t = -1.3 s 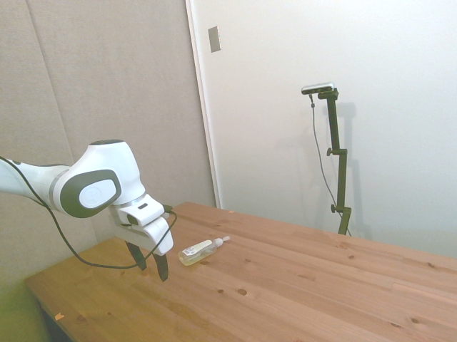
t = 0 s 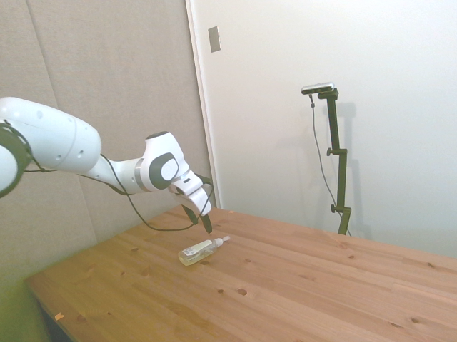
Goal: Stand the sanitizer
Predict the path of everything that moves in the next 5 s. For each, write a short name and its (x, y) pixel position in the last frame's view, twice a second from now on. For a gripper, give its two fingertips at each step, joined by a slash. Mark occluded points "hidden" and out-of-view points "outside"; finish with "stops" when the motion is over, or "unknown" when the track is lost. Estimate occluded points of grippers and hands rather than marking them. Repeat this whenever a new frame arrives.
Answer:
clear sanitizer pump bottle: (201, 252) (201, 252) (201, 252) (201, 252) (201, 252) (202, 252) (204, 245) (219, 233) (233, 231) (236, 235) (236, 237)
gripper: (210, 229)/(198, 221) (224, 234)/(213, 226) (228, 242)/(217, 233) (230, 244)/(219, 236) (231, 244)/(223, 238) (229, 243)/(227, 240) (228, 233)/(227, 233) (231, 207)/(231, 207) (236, 201)/(236, 201) (235, 210)/(235, 209) (234, 211)/(234, 210)

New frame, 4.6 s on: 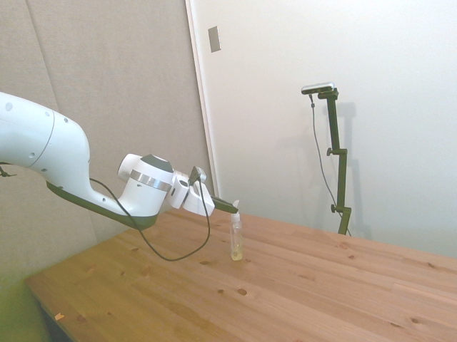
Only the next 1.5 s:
gripper: (234, 209)/(234, 209) (234, 212)/(233, 210) (232, 217)/(228, 210) (212, 239)/(203, 229)

